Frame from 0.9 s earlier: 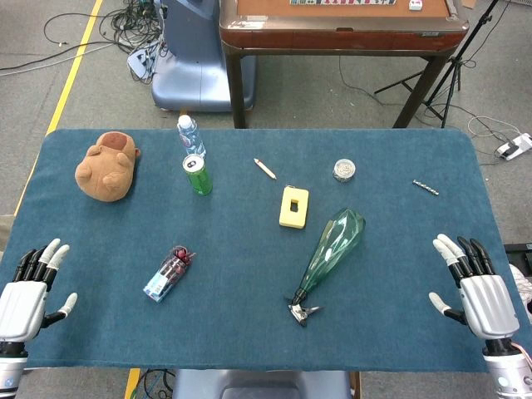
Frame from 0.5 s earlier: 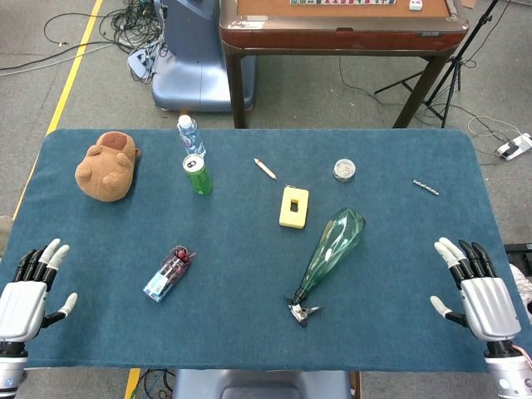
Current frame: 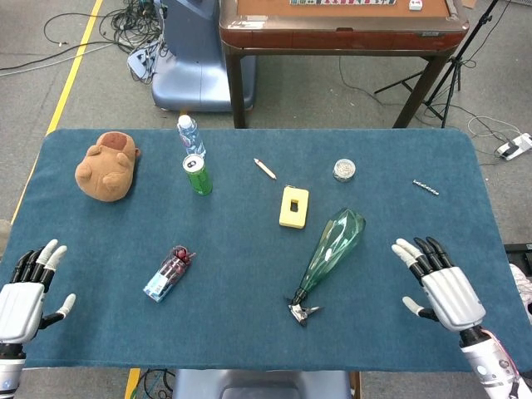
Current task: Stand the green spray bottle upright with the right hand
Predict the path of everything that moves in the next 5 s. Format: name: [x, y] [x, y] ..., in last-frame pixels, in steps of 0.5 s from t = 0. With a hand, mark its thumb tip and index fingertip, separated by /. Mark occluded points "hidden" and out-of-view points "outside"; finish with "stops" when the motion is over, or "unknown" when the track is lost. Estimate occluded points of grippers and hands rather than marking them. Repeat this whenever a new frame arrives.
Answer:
green spray bottle: [331, 254] [331, 254] [331, 254] [331, 254] [331, 252] [335, 248] [330, 238] [325, 238] [318, 240] stops
left robot hand: [73, 296]/[65, 248] [63, 300]/[53, 252] [59, 301]/[48, 253] [58, 302]/[47, 254] [55, 304]/[44, 256] [56, 304]/[44, 256] [57, 303]/[46, 255] [55, 303]/[44, 254] [56, 303]/[45, 255] stops
right robot hand: [405, 299]/[394, 247] [356, 295]/[326, 260] [323, 289]/[299, 268] [314, 287]/[295, 272] [313, 283]/[296, 271] [316, 273]/[298, 258] [319, 250]/[311, 229] [320, 236]/[313, 216] [317, 234]/[309, 214] [315, 246]/[308, 210] [318, 253]/[309, 203]

